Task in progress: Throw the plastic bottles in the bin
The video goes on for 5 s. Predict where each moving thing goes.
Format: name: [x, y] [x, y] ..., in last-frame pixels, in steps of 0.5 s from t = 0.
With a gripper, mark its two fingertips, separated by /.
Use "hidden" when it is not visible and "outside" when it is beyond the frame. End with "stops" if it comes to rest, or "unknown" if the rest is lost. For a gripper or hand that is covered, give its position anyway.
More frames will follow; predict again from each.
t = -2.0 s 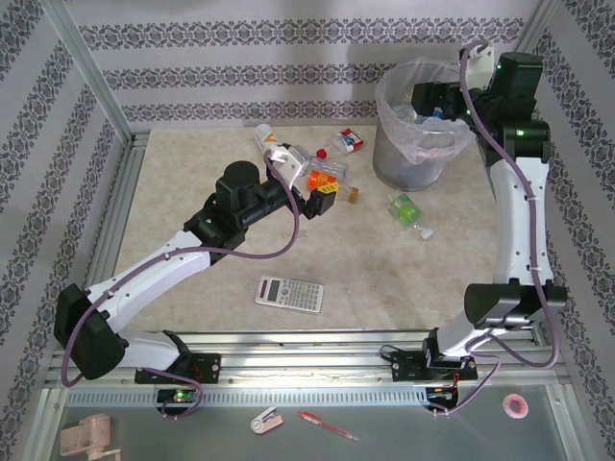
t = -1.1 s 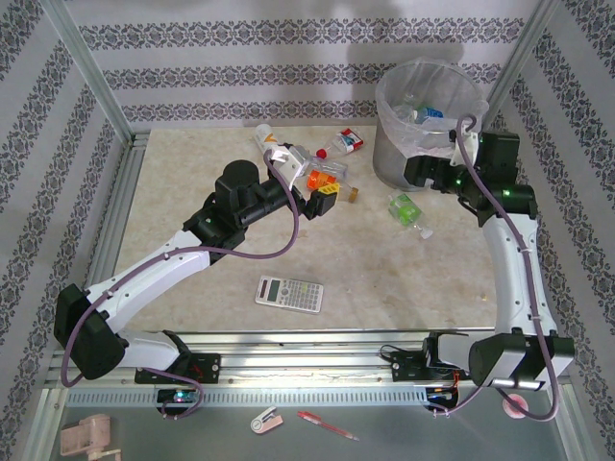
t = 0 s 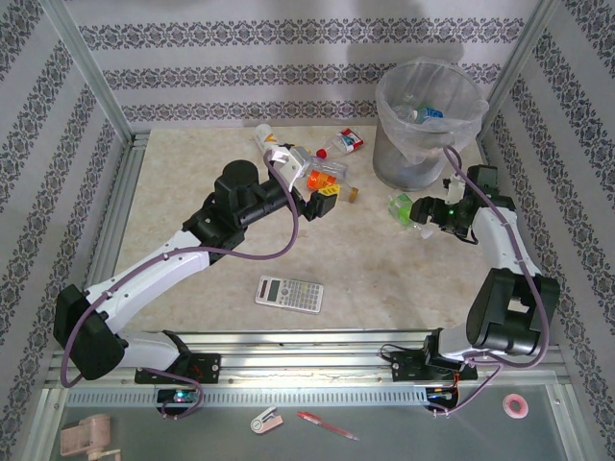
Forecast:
green-label bottle: [408, 213] [408, 213] [407, 212] [406, 210] [400, 208] [378, 201] [370, 168] [396, 111] [445, 62] [495, 17] [494, 17]
robot's right gripper: [415, 215]/[441, 225] [415, 226]/[437, 232] [414, 232]/[434, 234] [410, 232]/[426, 231] [408, 234]/[417, 233] [390, 230]/[398, 227] [372, 206]/[379, 203] [387, 144]/[396, 140] [427, 94]/[439, 90] [464, 61]/[479, 57] [474, 43]/[488, 40]

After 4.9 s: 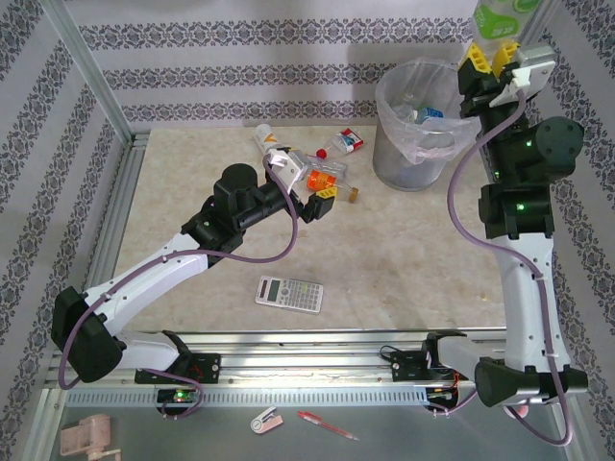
green-label bottle: [505, 8] [450, 57] [424, 87] [417, 98] [422, 97] stops
robot's left gripper: [307, 157]/[335, 188] [303, 157]/[332, 187] [303, 158]/[331, 188] [300, 156]/[330, 187] [296, 153]/[326, 184] [294, 153]/[324, 185] [293, 156]/[323, 188] [292, 158]/[322, 189] stops
robot's right gripper: [476, 46]/[492, 42] [435, 93]/[455, 95] [435, 77]/[467, 80] [408, 95]/[437, 96] [366, 135]/[391, 127] [359, 158]/[383, 147] [357, 176]/[379, 165] [354, 184]/[375, 172] [343, 194]/[361, 182] [342, 199]/[357, 188] [341, 205]/[351, 197]

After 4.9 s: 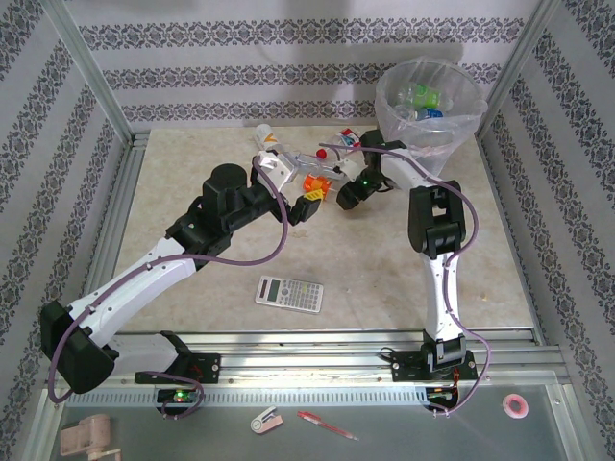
orange-label bottle: [324, 188] [321, 187] [318, 177] [345, 105] [432, 34] [475, 11] [453, 74] [454, 99] [456, 102] stops
robot's left gripper: [290, 160]/[319, 190] [289, 160]/[318, 190] [288, 160]/[317, 191] [287, 157]/[317, 188] [292, 156]/[321, 186] [294, 157]/[322, 187] [294, 157]/[323, 187] [294, 152]/[324, 179] [267, 142]/[301, 149] [256, 148]/[287, 140] [260, 152]/[287, 140]
robot's right gripper: [341, 205]/[352, 197] [341, 204]/[346, 200] [335, 205]/[340, 200] [356, 141]/[363, 135] [421, 76]/[434, 71] [463, 53]/[477, 50] [435, 101]/[460, 104] [444, 82]/[480, 84] [414, 96]/[452, 90] [396, 115]/[433, 105] [389, 135]/[424, 125]

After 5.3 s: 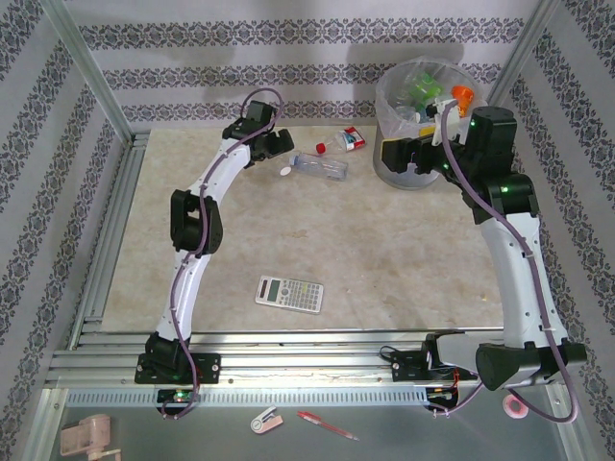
white-label bottle with yellow V: [272, 148] [271, 148] [269, 147] [267, 146] [282, 128] [320, 133] [353, 141] [365, 149] [385, 141] [433, 103] [481, 51]
robot's left gripper: [257, 156]/[284, 145] [256, 162]/[281, 152] [255, 165]/[272, 158] [252, 170]/[267, 167] [259, 155]/[273, 155] [309, 156]/[323, 162] [328, 165]/[340, 174] [342, 173]/[353, 184] [344, 160]/[364, 183] [330, 161]/[351, 177] [320, 167]/[343, 181]
robot's right gripper: [384, 143]/[418, 134] [382, 147]/[415, 138] [381, 152]/[414, 143] [377, 155]/[409, 146] [369, 147]/[397, 145] [353, 134]/[375, 135] [354, 138]/[376, 142] [359, 136]/[379, 140] [376, 131]/[393, 134] [429, 87]/[453, 90] [479, 29]/[512, 30]

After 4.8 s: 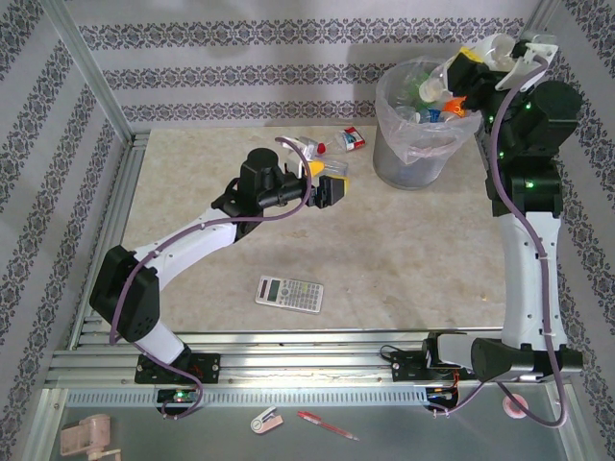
white-label bottle with yellow V: [469, 67] [500, 28] [448, 98] [428, 98] stops
clear bottle with white cap: [320, 166] [320, 166] [320, 166] [320, 166] [320, 166] [320, 166] [320, 166] [320, 166] [319, 167] [304, 180] [292, 192]
robot's left gripper: [324, 166]/[346, 180] [316, 166]/[340, 179] [307, 167]/[334, 179] [300, 170]/[328, 178] [297, 170]/[327, 167] [292, 181]/[318, 168] [300, 181]/[322, 161] [301, 172]/[321, 151] [299, 173]/[316, 155] [291, 178]/[305, 168] [283, 188]/[295, 185]
robot's right gripper: [463, 51]/[492, 54] [490, 13]/[527, 12] [446, 63]/[480, 67] [461, 51]/[505, 53] [443, 72]/[489, 68] [428, 98]/[472, 90] [423, 114]/[467, 105] [419, 126]/[461, 116] [416, 125]/[457, 115] [413, 130]/[454, 121] [412, 135]/[451, 127]

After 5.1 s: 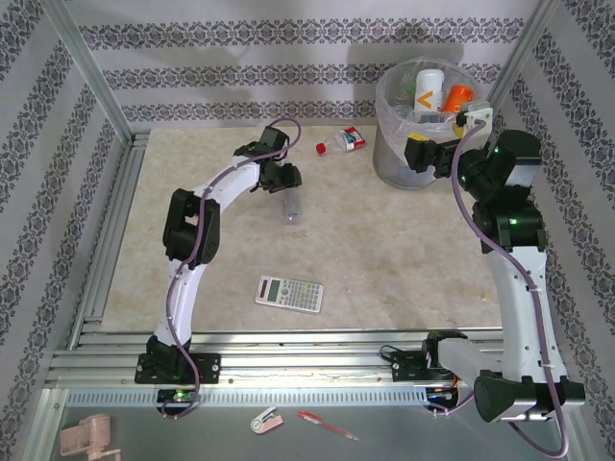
clear bottle with white cap: [290, 195] [317, 182] [344, 169] [358, 167] [364, 174] [368, 177] [370, 174] [373, 172] [417, 118] [473, 42] [453, 40]
robot's left gripper: [283, 186]/[295, 183] [306, 146]/[314, 148] [349, 146]/[356, 153] [372, 156]/[378, 165] [375, 166]/[381, 176] [375, 166]/[381, 175] [375, 165]/[381, 174] [368, 156]/[385, 183] [352, 160]/[372, 186] [334, 172]/[358, 195] [321, 171]/[346, 192]
robot's right gripper: [412, 135]/[452, 127] [401, 134]/[434, 129] [383, 136]/[409, 132] [376, 136]/[399, 132] [379, 135]/[394, 133] [375, 143]/[390, 140] [380, 142]/[387, 141] [382, 137]/[388, 136] [430, 85]/[440, 84] [509, 10]/[524, 9] [447, 30]/[471, 28]

